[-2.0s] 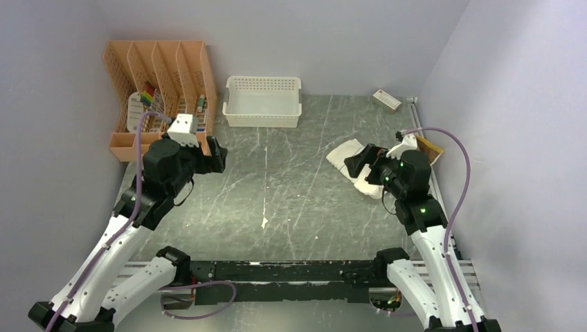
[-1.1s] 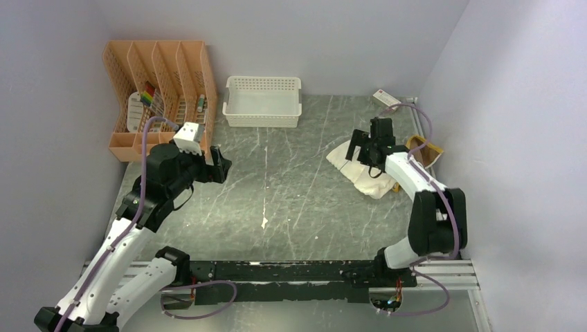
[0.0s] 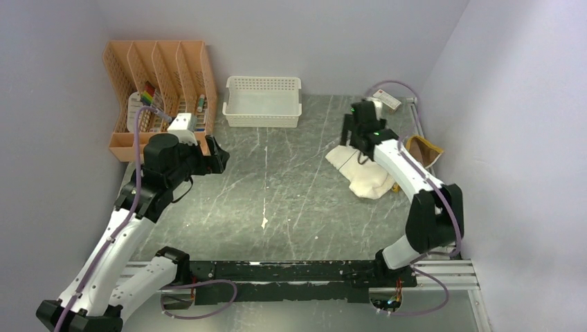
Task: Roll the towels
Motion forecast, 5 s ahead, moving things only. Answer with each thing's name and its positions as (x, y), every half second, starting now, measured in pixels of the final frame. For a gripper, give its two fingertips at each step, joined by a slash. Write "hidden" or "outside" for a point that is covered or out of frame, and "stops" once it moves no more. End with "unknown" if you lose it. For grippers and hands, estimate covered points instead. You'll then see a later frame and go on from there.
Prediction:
white towel: (360, 169) (360, 169) (353, 164) (247, 107) (280, 177) stops
robot's left gripper: (202, 153)/(227, 153) (207, 162)/(231, 161) (202, 163)/(227, 163) (183, 150)/(210, 144) (199, 167)/(222, 163) (204, 178)/(226, 175) (206, 179)/(228, 177) (207, 180)/(229, 177) (204, 183)/(227, 178) (203, 172)/(224, 161) (215, 168)/(215, 168)
robot's right gripper: (346, 139)/(369, 142) (358, 162)/(376, 165) (357, 153)/(358, 153) (266, 94)/(268, 94) (325, 151)/(355, 150) (321, 197)/(343, 194) (327, 198)/(348, 196) (333, 187)/(350, 187) (327, 182)/(348, 182) (338, 185)/(338, 185) (341, 177)/(342, 177)

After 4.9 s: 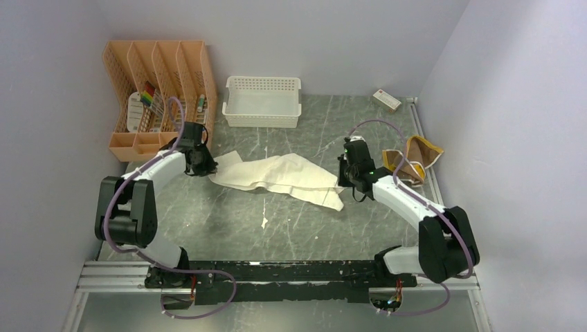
white towel: (282, 177) (281, 172) (243, 177) (206, 184) (211, 186) (211, 187) (211, 187) (212, 187) (213, 187) (220, 182) (232, 194)
robot's left gripper: (214, 171)/(216, 170) (202, 142)/(202, 142) (125, 107)/(125, 107) (156, 168)/(156, 168) (160, 175)/(160, 175) (166, 174)/(166, 174) (166, 171)/(166, 171) (164, 170)/(164, 170) (161, 165)/(161, 165) (160, 131)/(160, 131) (167, 149)/(167, 149)
robot's right gripper: (340, 178)/(341, 178) (347, 161)/(348, 161) (386, 120)/(388, 120) (359, 176)/(369, 174) (309, 179)/(334, 172) (269, 226)/(279, 200) (264, 201)/(269, 181) (265, 199)/(266, 191) (285, 185)/(286, 185) (339, 132)/(340, 131) (293, 175)/(306, 166)

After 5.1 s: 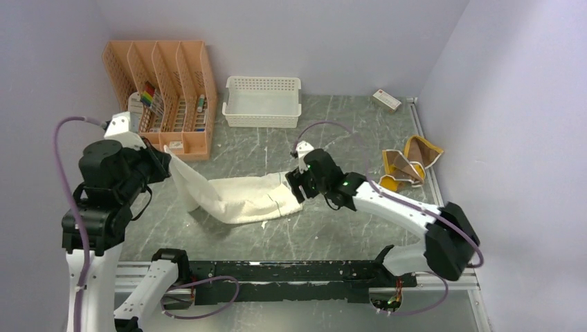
white towel: (234, 196) (238, 199) (238, 199) (238, 193) (235, 170) (302, 168) (282, 209) (292, 211) (288, 186) (293, 170) (293, 170)
robot's left gripper: (169, 154)/(169, 154) (175, 163)/(175, 163) (174, 162)/(174, 162) (175, 162)/(175, 162) (170, 143)/(170, 143) (154, 139)/(154, 139) (158, 174)/(158, 174) (188, 172)/(188, 172) (220, 135)/(220, 135) (211, 114)/(232, 110) (240, 188)/(261, 184)
robot's right gripper: (293, 190)/(309, 179) (275, 186)/(287, 177) (276, 189)/(285, 183) (282, 190)/(283, 189) (303, 137)/(303, 137) (397, 135)/(399, 134) (411, 167)/(413, 166) (363, 153)/(364, 153) (374, 134)/(375, 134) (365, 88)/(383, 96) (337, 163)/(353, 172)

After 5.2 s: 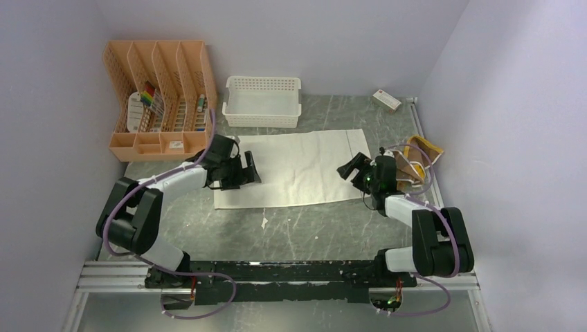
white towel: (293, 170) (293, 170) (292, 172) (287, 177) (284, 179) (284, 179) (285, 180) (285, 181) stops
robot's left gripper: (240, 186)/(260, 180) (227, 189)/(244, 178) (222, 196)/(240, 184) (211, 200)/(232, 189) (197, 171)/(221, 164) (187, 174)/(212, 169) stops
robot's right gripper: (339, 169)/(354, 179) (345, 181)/(360, 192) (349, 190)/(361, 205) (365, 179)/(379, 191) (329, 191)/(355, 195) (337, 198)/(362, 207) (351, 194)/(376, 207) (339, 185)/(364, 193) (342, 187)/(366, 198) (348, 193)/(369, 210) (347, 174)/(372, 187)

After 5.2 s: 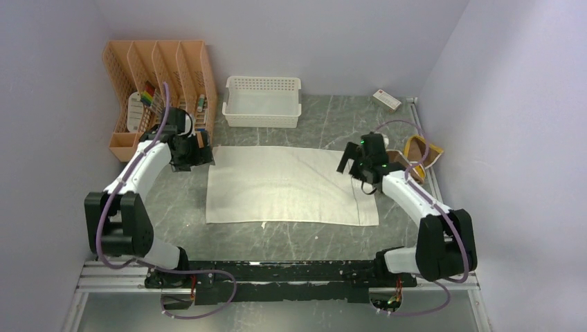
white towel: (289, 185) (289, 185) (289, 185) (289, 185) (289, 185) (293, 186) (303, 188) stops
robot's left gripper: (191, 169)/(214, 163) (192, 164)/(214, 159) (191, 167)/(213, 162) (189, 165)/(212, 159) (189, 169)/(212, 163) (189, 169)/(212, 163) (196, 166)/(217, 162) (218, 152)/(237, 151) (223, 151)/(237, 151) (227, 149)/(238, 148) (228, 149)/(233, 149)
robot's right gripper: (340, 167)/(364, 177) (349, 147)/(371, 153) (313, 167)/(337, 172) (343, 154)/(356, 177) (345, 170)/(357, 191) (359, 173)/(368, 195) (369, 174)/(381, 195) (372, 115)/(390, 134) stops

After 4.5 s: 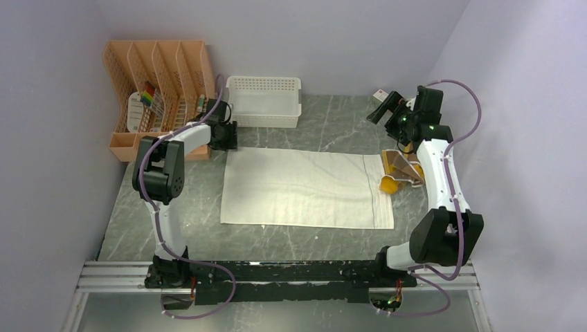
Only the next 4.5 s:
white towel: (305, 189) (305, 189) (305, 188) (302, 186) (298, 185) (298, 185) (298, 185) (298, 185) (298, 176) (297, 160)
robot's left gripper: (227, 149)/(238, 149) (229, 149)/(231, 149) (230, 148)/(230, 148) (219, 146)/(219, 146) (219, 145)/(219, 145) (219, 146)/(219, 146) (219, 146)/(219, 146) (219, 146)/(219, 146) (219, 131)/(219, 131) (218, 117)/(218, 117)
robot's right gripper: (369, 117)/(389, 133) (369, 115)/(390, 130) (372, 116)/(393, 131) (360, 143)/(381, 153) (363, 139)/(380, 145) (363, 150)/(375, 153) (364, 151)/(372, 152) (366, 151)/(367, 151) (370, 136)/(371, 137) (373, 119)/(374, 119)

